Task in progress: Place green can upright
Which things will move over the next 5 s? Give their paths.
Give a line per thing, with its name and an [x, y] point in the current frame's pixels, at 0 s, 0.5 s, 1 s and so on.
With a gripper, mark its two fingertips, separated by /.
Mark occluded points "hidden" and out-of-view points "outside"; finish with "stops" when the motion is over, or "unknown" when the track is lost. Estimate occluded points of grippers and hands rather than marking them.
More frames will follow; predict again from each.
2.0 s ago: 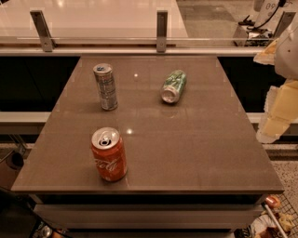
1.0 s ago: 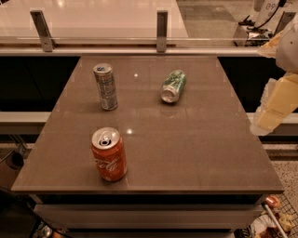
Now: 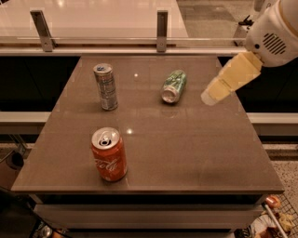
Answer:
robot gripper: [205, 99]/[250, 50] [200, 96]/[250, 58] [194, 92]/[251, 66] [188, 87]/[250, 72] [181, 81]/[245, 77] [174, 75]/[240, 82] [166, 73]/[231, 83] [157, 72]/[218, 81] [153, 71]/[212, 81] [153, 75]/[211, 87] [155, 79]/[211, 91]

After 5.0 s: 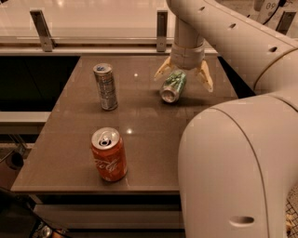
green can: [174, 86] [174, 86] [174, 86] [175, 86] [176, 86] [176, 86] [176, 86] [179, 84] [187, 84] [198, 83] [208, 79]
robot gripper: [155, 79]/[211, 91] [156, 79]/[212, 88] [159, 79]/[207, 85] [164, 78]/[200, 83] [169, 78]/[193, 81] [168, 78]/[192, 81] [168, 78]/[192, 81] [171, 76]/[195, 81] [180, 74]/[202, 82] [192, 71]/[214, 81] [205, 65]/[224, 77]

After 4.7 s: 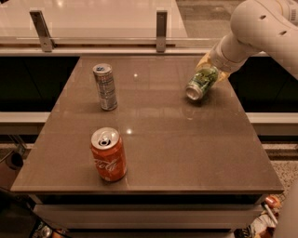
green can: [202, 82] [211, 77] [221, 71] [229, 65] [239, 57] [246, 52] [246, 51] [246, 50] [248, 46] [252, 40] [256, 33]
robot gripper: [197, 70]/[218, 81] [209, 62]/[227, 75] [221, 54]/[236, 70] [232, 45]/[245, 62] [244, 37]/[256, 53] [252, 31]/[264, 46] [253, 29]/[264, 43] [252, 28]/[264, 41] [254, 23]/[267, 36] [258, 17]/[271, 29] [262, 10]/[276, 22]

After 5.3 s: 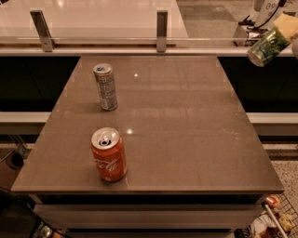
green can: [270, 46] [266, 55] [265, 58] [259, 56] [249, 54] [248, 53] [255, 50] [257, 49] [260, 48] [258, 50] [248, 56]
robot gripper: [275, 22]/[289, 34] [268, 32]/[285, 38] [266, 35]/[284, 40] [260, 34]/[279, 36] [249, 33]/[271, 32] [246, 32]/[270, 27] [250, 32]/[274, 22] [249, 34]/[275, 21] [249, 36]/[276, 20] [246, 40]/[273, 22] [237, 46]/[262, 29]

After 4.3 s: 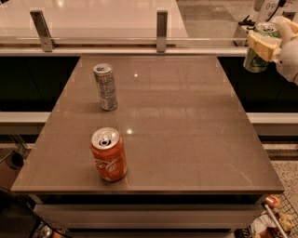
green can: [261, 47] [251, 54] [241, 61] [230, 68] [218, 72] [216, 74] [213, 78] [209, 80] [205, 81] [204, 81] [203, 81]
robot gripper: [249, 38]/[277, 19] [240, 44]/[266, 27] [231, 50]/[255, 34] [220, 56]/[242, 42] [208, 59]/[230, 47] [204, 64]/[225, 50] [201, 68]/[222, 54] [197, 70]/[217, 56] [193, 71]/[213, 57] [192, 71]/[212, 57] [190, 71]/[211, 57]

